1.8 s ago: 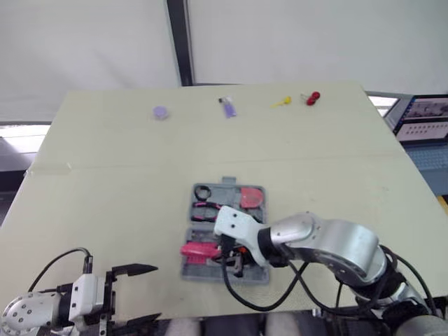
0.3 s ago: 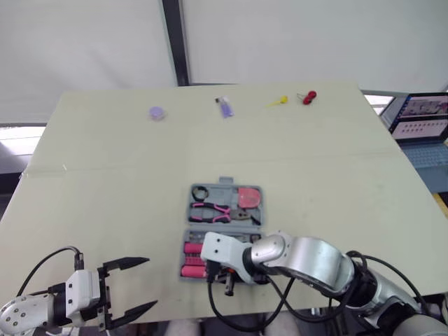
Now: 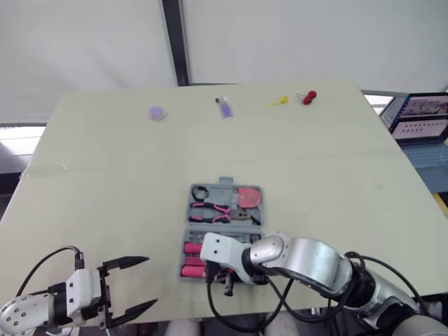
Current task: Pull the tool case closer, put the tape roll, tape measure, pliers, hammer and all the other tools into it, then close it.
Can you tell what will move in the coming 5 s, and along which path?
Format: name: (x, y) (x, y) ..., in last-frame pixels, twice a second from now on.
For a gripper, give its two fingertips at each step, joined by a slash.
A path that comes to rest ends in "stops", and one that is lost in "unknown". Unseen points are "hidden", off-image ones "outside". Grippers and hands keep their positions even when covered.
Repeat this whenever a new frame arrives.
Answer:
grey tool case: (224, 233) (222, 234) (223, 234) (223, 234) (223, 234) (223, 234) (224, 234) (224, 234) (224, 235) (224, 238) (223, 249)
pink-handled screwdriver: (214, 272) (212, 273) (213, 273) (213, 273) (213, 273) (213, 273) (213, 273) (213, 273) (213, 273) (214, 278) (216, 292)
pink-handled hammer: (223, 249) (221, 249) (221, 249) (221, 249) (221, 249) (221, 249) (221, 249) (221, 249) (222, 249) (222, 253) (222, 265)
pink and black pliers: (218, 213) (216, 213) (216, 213) (216, 213) (216, 213) (216, 213) (216, 213) (216, 213) (217, 214) (217, 217) (213, 228)
pink tape measure: (249, 197) (247, 197) (247, 197) (247, 197) (247, 197) (247, 197) (247, 197) (247, 197) (247, 198) (247, 201) (243, 208)
black tape roll: (199, 193) (198, 194) (198, 194) (198, 194) (198, 194) (198, 194) (198, 194) (198, 194) (198, 194) (198, 198) (192, 208)
left gripper: (150, 258)/(158, 300) (149, 257)/(159, 297) (150, 256)/(160, 296) (153, 253)/(163, 293) (155, 250)/(165, 290) (156, 249)/(166, 288) (158, 229)/(171, 264) (166, 228)/(173, 246) (176, 232)/(176, 234) (186, 232)/(183, 237) (186, 244)/(181, 249)
right gripper: (211, 278)/(213, 267) (208, 280)/(209, 265) (205, 283)/(209, 258) (208, 278)/(210, 264) (211, 274)/(211, 269) (212, 274)/(212, 271) (224, 252)/(224, 248) (248, 238)/(248, 236) (267, 231)/(267, 229) (262, 236)/(257, 232) (260, 244)/(255, 240)

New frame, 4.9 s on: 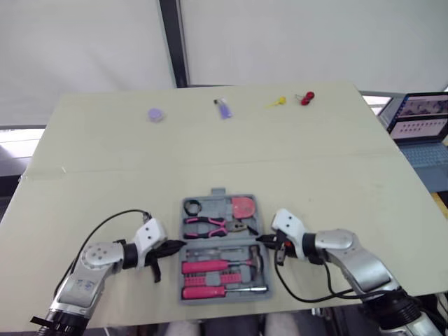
grey tool case: (223, 249) (222, 253) (222, 258) (221, 260) (220, 260) (220, 260) (220, 260) (220, 259) (219, 258) (220, 265) (221, 276)
pink-handled screwdriver: (216, 291) (215, 297) (215, 303) (214, 307) (213, 307) (213, 307) (213, 307) (213, 307) (214, 305) (214, 305) hidden
pink-handled hammer: (222, 264) (221, 269) (220, 274) (219, 277) (218, 278) (218, 278) (218, 278) (219, 277) (219, 276) (219, 276) hidden
pink and black pliers: (213, 228) (212, 232) (212, 236) (211, 238) (209, 239) (209, 239) (209, 239) (209, 238) (208, 237) (207, 243) hidden
pink tape measure: (243, 207) (243, 211) (242, 214) (241, 217) (240, 217) (240, 217) (240, 216) (241, 213) (242, 214) (247, 228) hidden
black tape roll: (193, 207) (192, 211) (191, 215) (190, 217) (188, 218) (188, 218) (188, 217) (186, 214) (184, 216) hidden hidden
left gripper: (186, 243)/(181, 248) (185, 247)/(180, 252) (184, 252)/(179, 257) (177, 253)/(173, 257) (168, 258)/(166, 261) (183, 294)/(180, 298) (185, 295)/(180, 299) (186, 292)/(180, 297) (185, 286)/(179, 291) (185, 284)/(179, 289) (167, 265)/(163, 269)
right gripper: (260, 243)/(255, 239) (260, 247)/(255, 243) (260, 252)/(255, 247) (263, 245)/(264, 236) (265, 222)/(276, 209) (246, 211)/(253, 213) (236, 215)/(247, 218) (239, 213)/(250, 214) (242, 212)/(252, 207) (248, 231)/(256, 214) (264, 248)/(268, 225)

